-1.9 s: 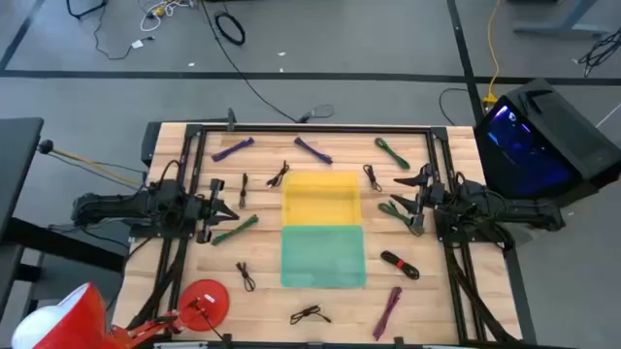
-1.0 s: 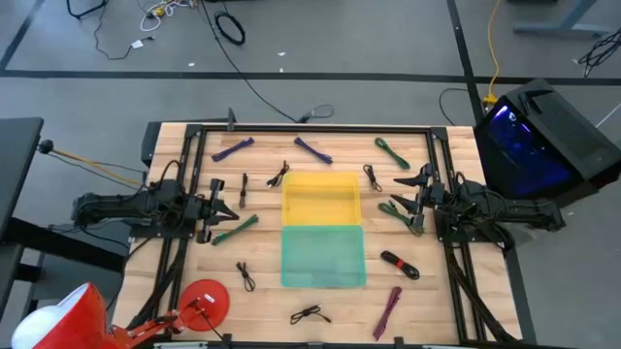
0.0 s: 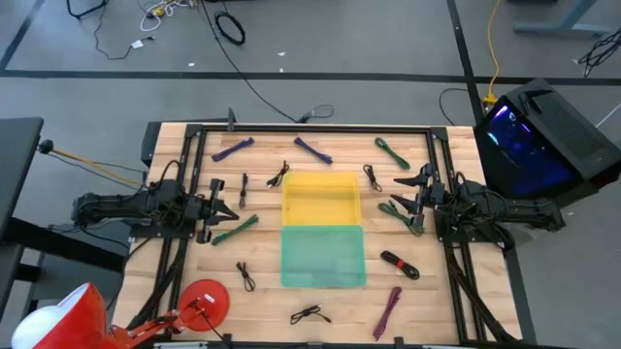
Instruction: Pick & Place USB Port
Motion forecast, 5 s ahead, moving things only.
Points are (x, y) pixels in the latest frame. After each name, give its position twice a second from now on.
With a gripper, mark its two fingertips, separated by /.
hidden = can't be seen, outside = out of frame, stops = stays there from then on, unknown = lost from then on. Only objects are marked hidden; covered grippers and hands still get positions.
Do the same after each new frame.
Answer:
robot's left gripper: (239, 218)/(239, 219) (235, 209)/(235, 210) (233, 176)/(233, 178) (240, 144)/(241, 145) (229, 132)/(234, 137) (226, 143)/(235, 153) (227, 143)/(235, 152) (230, 146)/(239, 154) stops

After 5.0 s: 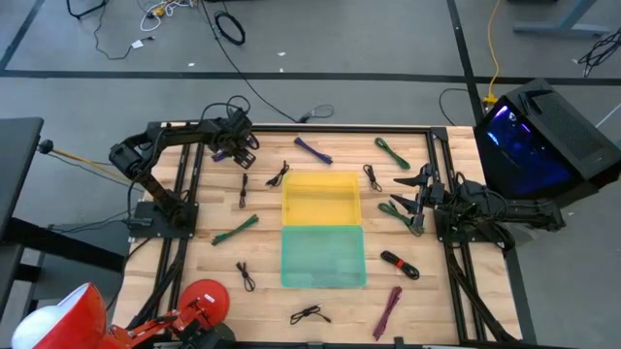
purple coiled cable: (233, 149) (232, 149) (231, 149) (232, 150) (236, 154) (240, 158) (256, 175) (280, 201) (302, 227) (316, 253) (320, 254)
robot's left gripper: (234, 150)/(241, 156) (230, 147)/(237, 152) (230, 149)/(237, 154) (229, 149)/(233, 152) (236, 160)/(236, 160) (242, 158)/(242, 158) (251, 157)/(251, 157) (273, 187)/(273, 187) (306, 237)/(306, 237) (314, 260)/(314, 260) (314, 258)/(314, 258)

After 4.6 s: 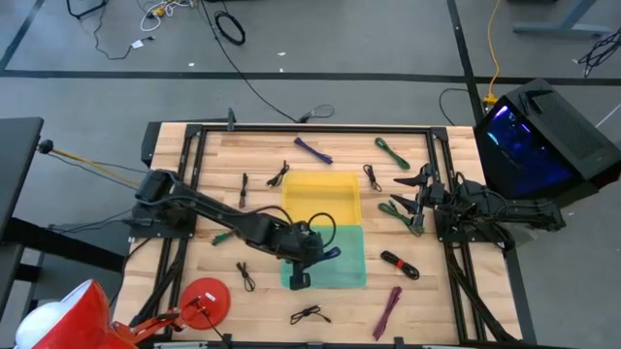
robot's left gripper: (315, 263)/(315, 263) (314, 257)/(314, 257) (315, 252)/(315, 252) (315, 251)/(315, 256) (303, 222)/(305, 233) (253, 181)/(259, 189) (232, 188)/(240, 194) (235, 185)/(246, 190) (238, 185)/(249, 189) (241, 187)/(251, 191) (251, 186)/(251, 187)

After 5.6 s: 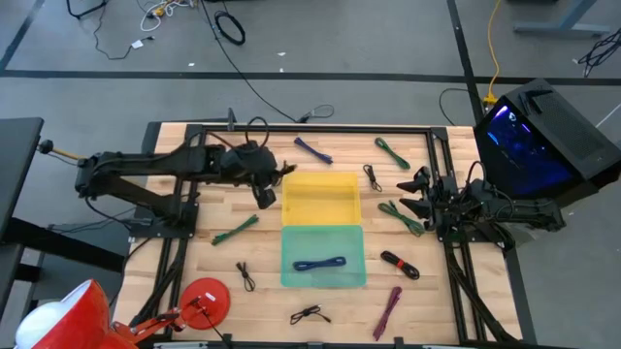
black USB cable: (279, 174) (307, 187) (322, 188) (323, 188) (320, 192) stops
robot's left gripper: (282, 175)/(282, 176) (308, 186)/(308, 187) (324, 188)/(324, 189) (325, 186)/(325, 188) (310, 177)/(312, 188) (258, 193)/(262, 204) (229, 215)/(235, 225) (229, 230)/(234, 239) (232, 229)/(237, 237) (237, 229)/(238, 230) (259, 204)/(259, 205)

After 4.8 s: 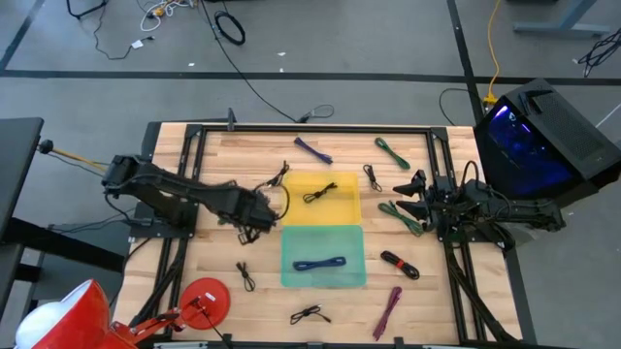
green coiled cable: hidden (301, 221) (314, 241) (321, 253) (319, 255) (317, 250) (317, 247) stops
robot's left gripper: (241, 212)/(242, 213) (292, 217)/(293, 219) (312, 244)/(312, 246) (316, 249)/(316, 250) (315, 254)/(315, 257) (314, 252)/(314, 257) (271, 234)/(271, 240) (240, 243)/(243, 248) (239, 264)/(243, 267) (240, 272)/(246, 274) (241, 275)/(252, 277)
robot's right gripper: (396, 202)/(393, 189) (394, 198)/(393, 186) (395, 198)/(393, 186) (394, 199)/(393, 187) (394, 199)/(393, 187) (394, 199)/(392, 187) (394, 200)/(392, 188) (394, 204)/(391, 191) (394, 206)/(391, 194) (397, 216)/(391, 204) (397, 219)/(391, 206)

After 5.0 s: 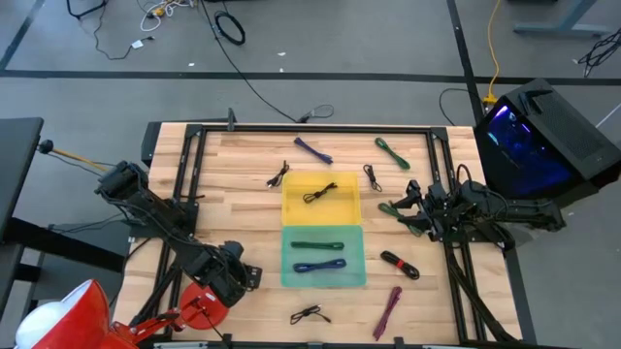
black USB cable: (245, 276) hidden hidden (264, 270) (280, 245) (306, 204) (318, 192) (319, 199) stops
robot's left gripper: (241, 275)/(252, 277) (241, 277)/(252, 279) (245, 275)/(250, 276) (249, 253)/(251, 255) (274, 197)/(275, 199) (318, 171)/(319, 173) (317, 188)/(317, 190) (314, 183)/(320, 194) (314, 169)/(319, 185) (297, 175)/(303, 192) (279, 189)/(285, 206)
robot's right gripper: (397, 219)/(391, 206) (397, 219)/(391, 206) (397, 219)/(391, 206) (397, 219)/(391, 207) (397, 214)/(392, 202) (398, 214)/(392, 203) (397, 214)/(392, 202) (392, 204)/(390, 194) (402, 182)/(402, 171) (380, 155)/(387, 143) (348, 136)/(355, 127)

